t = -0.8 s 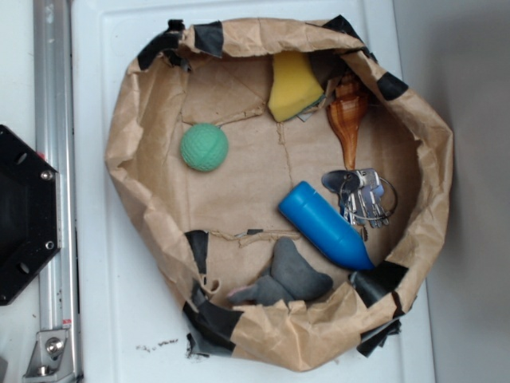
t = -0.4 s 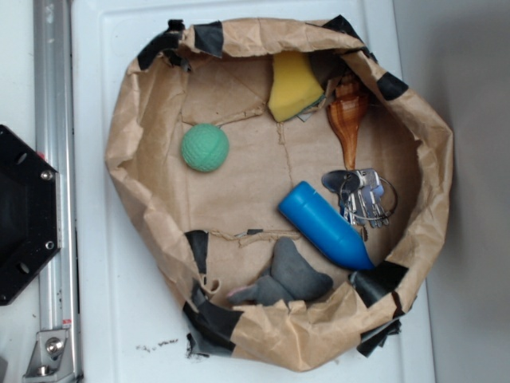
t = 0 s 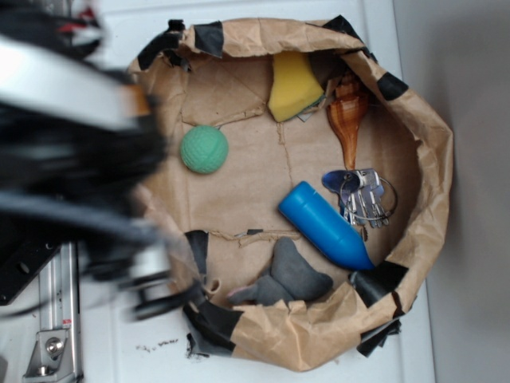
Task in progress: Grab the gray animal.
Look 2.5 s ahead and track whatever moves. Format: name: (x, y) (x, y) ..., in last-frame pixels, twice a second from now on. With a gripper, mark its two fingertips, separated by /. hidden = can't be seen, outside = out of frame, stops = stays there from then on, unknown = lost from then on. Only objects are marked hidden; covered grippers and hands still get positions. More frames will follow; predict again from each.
gray plush animal: (287, 277) (287, 277) (287, 277) (284, 276) (275, 263) (266, 250)
robot's right gripper: (106, 128)/(135, 235) (269, 171)/(333, 227) (283, 249)/(336, 306) (282, 256)/(319, 305) (289, 213)/(310, 281) (336, 183)/(343, 272)

